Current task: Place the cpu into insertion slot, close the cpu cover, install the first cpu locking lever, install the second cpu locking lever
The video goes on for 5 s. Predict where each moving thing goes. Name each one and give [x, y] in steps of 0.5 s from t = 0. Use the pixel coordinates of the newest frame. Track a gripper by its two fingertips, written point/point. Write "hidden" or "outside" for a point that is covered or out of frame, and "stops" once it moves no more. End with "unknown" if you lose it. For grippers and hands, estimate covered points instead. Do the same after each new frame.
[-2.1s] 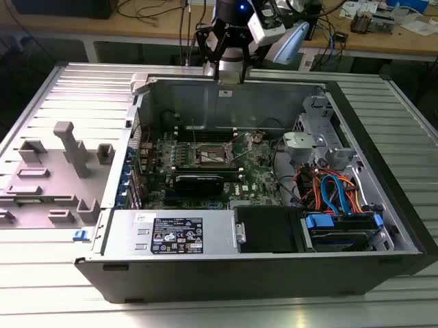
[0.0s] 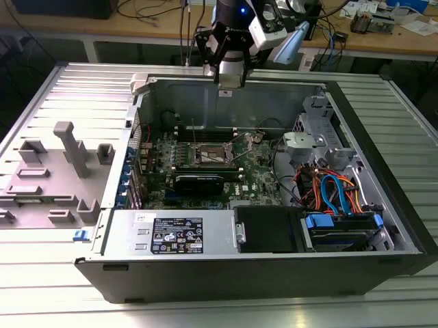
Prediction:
gripper: [240, 84]/[218, 83] [240, 85]/[218, 83] [240, 86]/[218, 85] [241, 88]/[219, 85] [241, 90]/[219, 87] [241, 92]/[219, 89] stops

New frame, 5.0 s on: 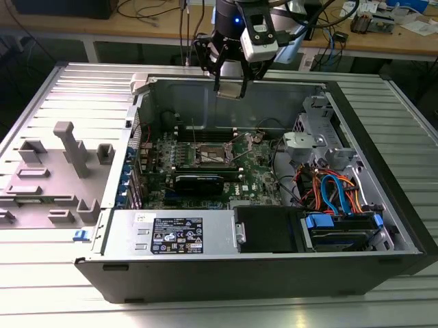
silver CPU chip: [229, 90] [229, 91] [228, 91] [227, 92] [227, 93] [226, 93] [225, 94] [224, 94] stops
gripper: [241, 94]/[219, 91] [240, 95]/[218, 91] [240, 96]/[218, 92] [239, 96]/[217, 92] [238, 97]/[217, 92] [238, 98]/[216, 93] [237, 98]/[215, 93] [236, 99]/[214, 94] stops

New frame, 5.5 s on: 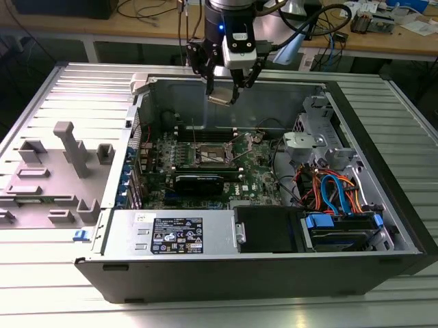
gripper: [233, 101]/[212, 95] [232, 101]/[211, 95] [231, 102]/[210, 96] [230, 103]/[209, 96] [229, 103]/[208, 97] [228, 104]/[207, 97] [227, 104]/[207, 97] stops

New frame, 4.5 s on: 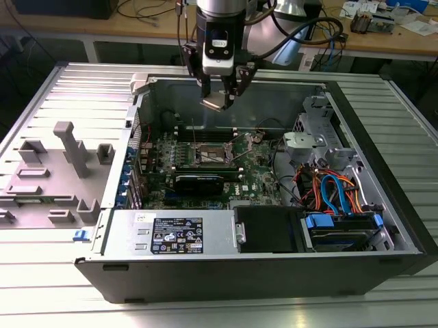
gripper: [226, 107]/[207, 99] [226, 108]/[208, 99] [226, 108]/[208, 99] [226, 108]/[208, 99] [226, 108]/[208, 99] [226, 108]/[208, 100] [226, 110]/[209, 100] [226, 112]/[210, 101] [226, 113]/[211, 102] stops

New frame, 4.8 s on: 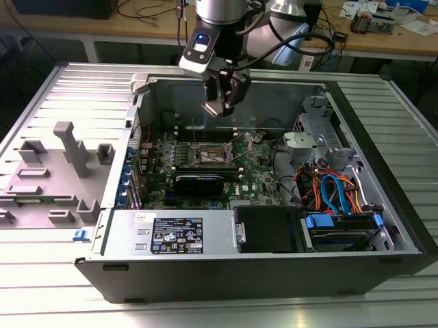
silver CPU chip: [218, 107] [218, 108] [218, 110] [218, 110] [218, 110] [218, 110] [218, 112] [218, 116] [218, 119] [218, 122] [218, 123]
gripper: [225, 115]/[213, 103] [225, 117]/[213, 104] [224, 119]/[215, 106] [224, 119]/[215, 106] [224, 119]/[215, 106] [224, 119]/[215, 106] [224, 121]/[216, 107] [223, 124]/[216, 111] [222, 129]/[217, 115] [221, 131]/[218, 117] [220, 133]/[218, 119]

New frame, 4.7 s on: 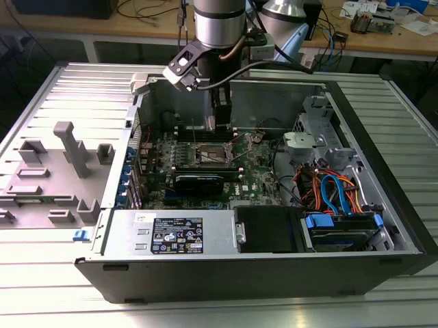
silver CPU chip: [218, 123] [218, 123] [218, 124] [218, 124] [218, 124] [217, 127] [217, 132] [217, 136] stops
gripper: [220, 132]/[218, 118] [220, 133]/[218, 119] [220, 133]/[218, 119] [220, 133]/[218, 119] [220, 133]/[218, 119] [219, 136]/[219, 122] [218, 140]/[219, 126] [219, 144]/[218, 129] stops

